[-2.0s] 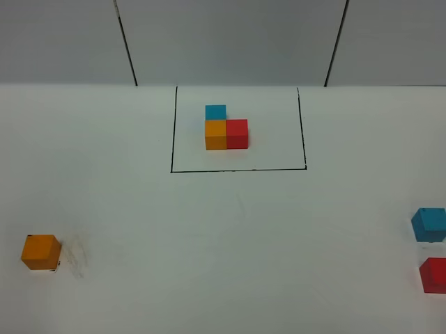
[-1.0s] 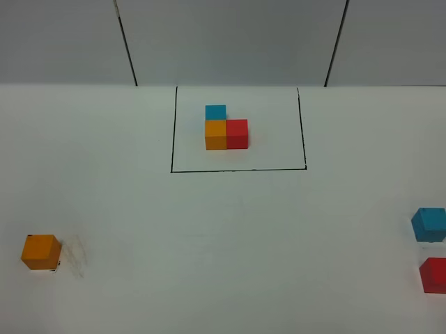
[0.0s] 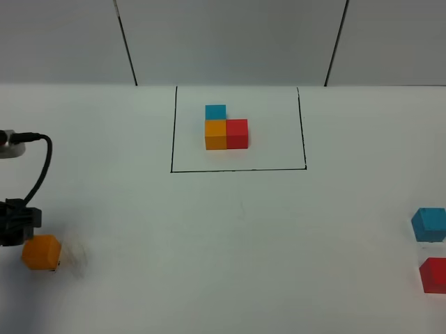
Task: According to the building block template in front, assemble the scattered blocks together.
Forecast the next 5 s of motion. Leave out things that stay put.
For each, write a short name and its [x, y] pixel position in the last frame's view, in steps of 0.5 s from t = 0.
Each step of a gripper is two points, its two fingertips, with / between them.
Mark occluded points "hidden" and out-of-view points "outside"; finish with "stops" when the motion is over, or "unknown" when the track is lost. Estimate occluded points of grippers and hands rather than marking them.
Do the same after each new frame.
orange block: [41, 252] [41, 252] [41, 252] [53, 242] [96, 207] [161, 209] [203, 228] [217, 240] [223, 245] stops
left gripper: [0, 249]/[25, 237] [7, 254]/[46, 246] [18, 255]/[56, 248] [38, 248]/[69, 240] [85, 217]/[108, 202] [159, 222]/[161, 199] [204, 242]/[201, 216] [220, 253]/[218, 227] [225, 258]/[224, 233] [217, 259]/[217, 215] [191, 240]/[195, 185]

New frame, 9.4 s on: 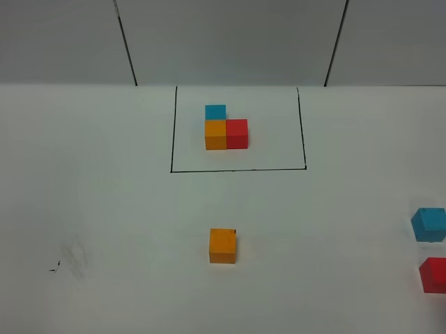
red block: [437, 276] [437, 276] [437, 276] [437, 276] [437, 276] [409, 270] [354, 256] [291, 242] [256, 239] [252, 240] [252, 241]
right gripper: outside outside [428, 268]/[445, 268] [416, 275]/[445, 275] [422, 277]/[445, 277] [399, 278]/[420, 265] [349, 269]/[362, 245] [289, 255]/[295, 230] [254, 252]/[258, 226] [251, 253]/[254, 227] [252, 253]/[254, 228]

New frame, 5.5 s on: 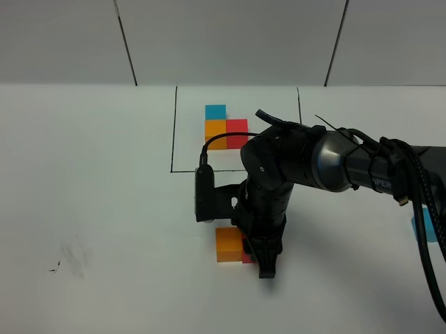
blue block: [430, 225] [430, 225] [430, 225] [430, 225] [430, 225] [431, 225] [421, 217] [370, 196] [310, 196] [251, 197] [236, 201]
right gripper: [254, 258]/[256, 232] [257, 258]/[260, 230] [330, 228]/[355, 215] [400, 200]/[445, 200] [406, 219]/[445, 216] [410, 229]/[445, 225] [406, 224]/[436, 218] [356, 202]/[388, 199] [294, 201]/[327, 200] [234, 201]/[268, 201] [220, 206]/[252, 205]

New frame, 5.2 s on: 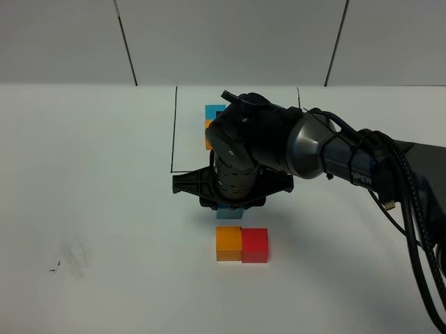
blue block: [230, 202] [232, 206] [233, 215] [232, 222] [231, 223] stops
right gripper: [215, 207]/[246, 207] [217, 211]/[248, 211] [218, 222]/[249, 221] [217, 228]/[247, 227] [216, 228]/[247, 228] [212, 227]/[247, 226] [201, 207]/[249, 203] [208, 135]/[248, 124] outside outside outside

